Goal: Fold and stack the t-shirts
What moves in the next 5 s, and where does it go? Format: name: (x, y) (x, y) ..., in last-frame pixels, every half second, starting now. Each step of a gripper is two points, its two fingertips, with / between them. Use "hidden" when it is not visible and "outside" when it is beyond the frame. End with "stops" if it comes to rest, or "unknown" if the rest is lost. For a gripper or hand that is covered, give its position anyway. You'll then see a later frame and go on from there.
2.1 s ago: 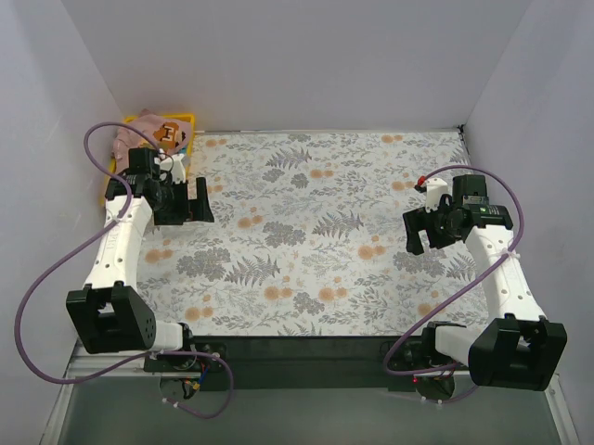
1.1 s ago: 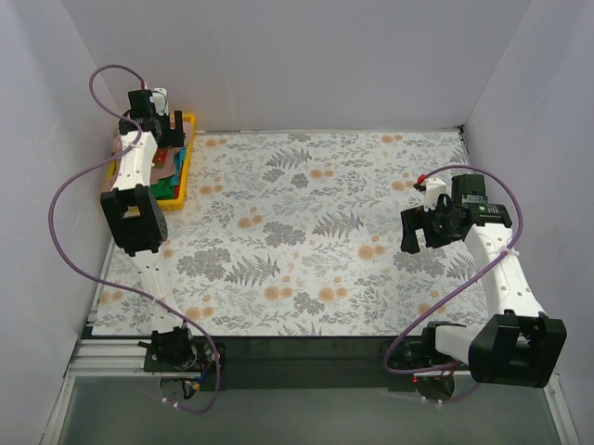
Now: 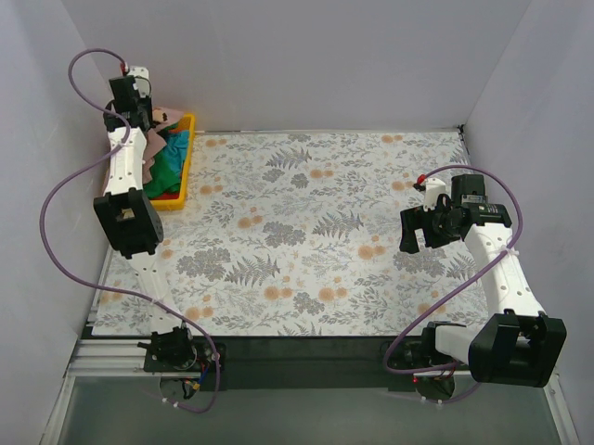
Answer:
pink t-shirt with pixel-art print: (142, 146) (142, 146) (144, 148) (137, 145) (130, 141) (152, 119) (223, 94) (256, 153) (288, 215) (307, 251) (307, 251)
robot's left gripper: (142, 120)/(144, 120) (141, 120)/(144, 120) (139, 139)/(148, 138) (144, 137)/(146, 136) (104, 95)/(107, 95) (110, 46)/(113, 45) (172, 6)/(174, 7) (263, 139)/(264, 139) (280, 185)/(299, 197) (257, 223)/(272, 229) (251, 242)/(264, 244)
robot's right gripper: (401, 247)/(428, 239) (401, 247)/(428, 239) (401, 247)/(428, 239) (401, 247)/(428, 239) (401, 247)/(428, 239) (400, 247)/(428, 239) (401, 247)/(428, 239) (402, 247)/(429, 239) (400, 249)/(427, 241) (379, 247)/(401, 238) (347, 230)/(362, 222)

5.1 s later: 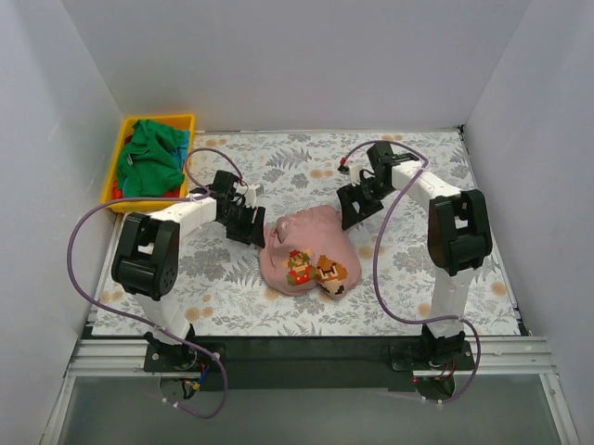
pink t-shirt with pixel-art print: (307, 251) (307, 240) (307, 193) (313, 196) (310, 229) (310, 232) (311, 252) (309, 254) (307, 259) (297, 276) (297, 276)
robot's left gripper: (251, 243)/(265, 245) (265, 237)/(266, 237) (252, 152)/(253, 153) (233, 205)/(239, 211) (227, 217)/(240, 226) (228, 236)/(237, 238) (232, 235)/(245, 238) (233, 237)/(246, 240) (237, 234)/(239, 235) (236, 212)/(248, 214) (253, 239)/(263, 244)
robot's right gripper: (342, 228)/(357, 220) (333, 219)/(333, 218) (362, 152)/(362, 152) (356, 288)/(354, 252) (338, 243)/(343, 223) (341, 262)/(345, 253) (310, 274)/(311, 264) (337, 223)/(345, 215) (352, 252)/(358, 245) (348, 258)/(354, 243) (393, 257)/(400, 249)

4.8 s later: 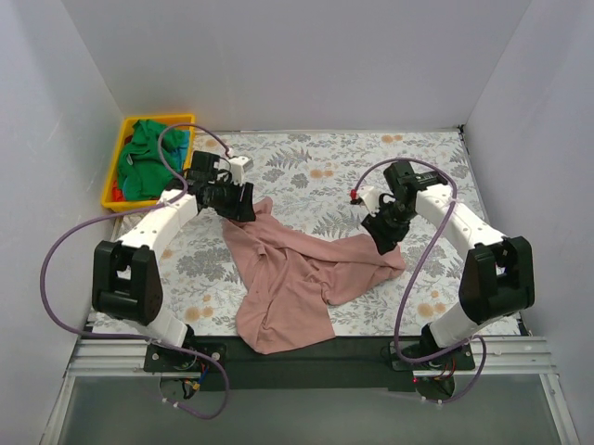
robot's left gripper: (245, 215)/(256, 219) (253, 244)/(263, 250) (255, 245)/(265, 251) (252, 252)/(261, 257) (249, 254)/(259, 259) (246, 258)/(256, 263) (239, 242)/(252, 248) (231, 209)/(248, 212) (226, 210)/(243, 212) (224, 212)/(242, 214) (220, 211)/(236, 212)
robot's right gripper: (379, 253)/(386, 244) (396, 267)/(402, 258) (400, 268)/(402, 264) (401, 219)/(401, 219) (405, 211)/(418, 203) (390, 266)/(396, 262) (401, 223)/(408, 221) (398, 221)/(404, 221) (393, 224)/(397, 224) (395, 223)/(395, 223) (404, 205)/(404, 205)

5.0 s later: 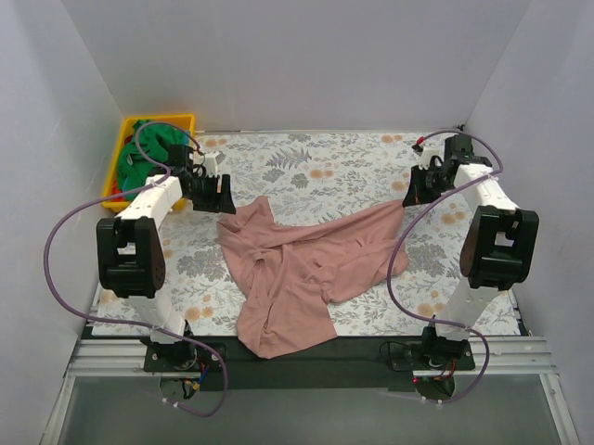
pink t-shirt with pixel-art print: (303, 270) (303, 271) (304, 270) (302, 264) (301, 268) (301, 269) (301, 269) (304, 260) (320, 200) (320, 124) (320, 131)
robot's left gripper: (220, 211)/(236, 212) (223, 205)/(239, 205) (223, 224)/(238, 223) (221, 210)/(223, 210) (206, 250)/(208, 250) (200, 206)/(211, 205) (212, 213)/(224, 212) (222, 211)/(224, 211) (194, 124)/(196, 124) (166, 52)/(169, 52) (138, 26)/(141, 26)
robot's right gripper: (404, 204)/(404, 204) (407, 218)/(407, 218) (412, 218)/(412, 218) (416, 219)/(416, 219) (419, 223)/(419, 223) (419, 228)/(419, 228) (419, 221)/(419, 221) (419, 215)/(419, 215) (458, 156)/(458, 156) (514, 75)/(514, 75) (528, 58)/(528, 58)

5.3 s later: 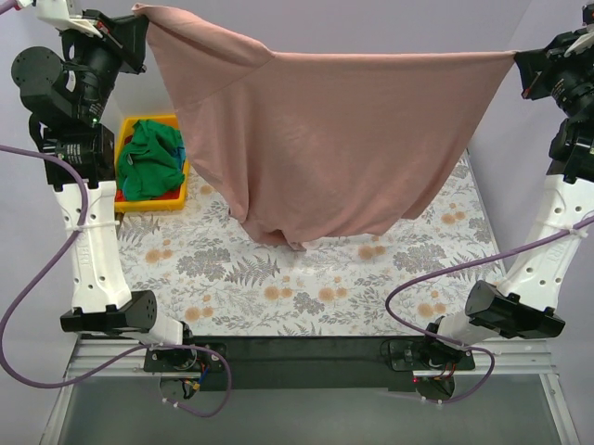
pink t-shirt with pixel-art print: (320, 136) (316, 130) (320, 144) (315, 201) (317, 265) (309, 249) (303, 237) stops
robot's left gripper: (140, 14)/(143, 14) (146, 19)/(148, 19) (82, 30)/(86, 31) (65, 50)/(70, 51) (191, 148)/(194, 149) (212, 147)/(214, 147) (204, 127)/(230, 128) (197, 199)/(221, 207) (200, 252)/(223, 259) (200, 262)/(221, 268) (204, 285)/(219, 289)
robot's right gripper: (519, 51)/(519, 51) (519, 52)/(519, 52) (579, 55)/(579, 55) (589, 57)/(589, 57) (459, 165)/(459, 165) (427, 173)/(427, 173) (420, 150)/(444, 144) (423, 246)/(436, 241) (414, 294)/(424, 292) (417, 296)/(418, 296) (419, 296)/(419, 296)

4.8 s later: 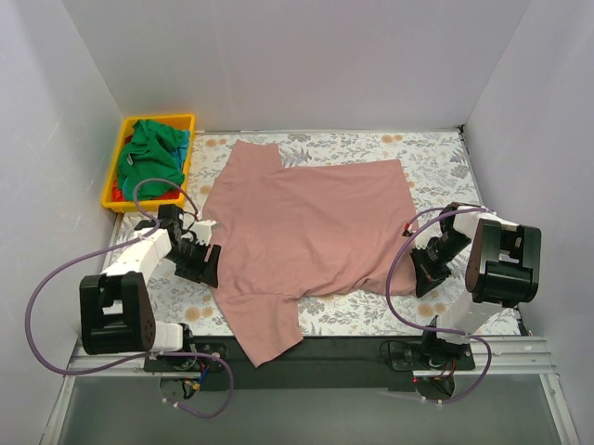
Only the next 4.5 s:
robot's left gripper: (201, 281)/(217, 285) (213, 290)/(223, 294) (208, 295)/(209, 295) (199, 290)/(201, 290) (191, 289)/(202, 294) (207, 249)/(220, 253) (200, 274)/(214, 277) (202, 264)/(216, 274) (207, 267)/(221, 274) (208, 228)/(222, 237)
robot's right gripper: (418, 296)/(418, 296) (419, 295)/(419, 295) (430, 288)/(430, 288) (438, 290)/(438, 290) (438, 294)/(444, 288) (416, 272)/(420, 269) (427, 283)/(431, 280) (422, 273)/(427, 266) (416, 269)/(419, 264) (418, 227)/(425, 217)

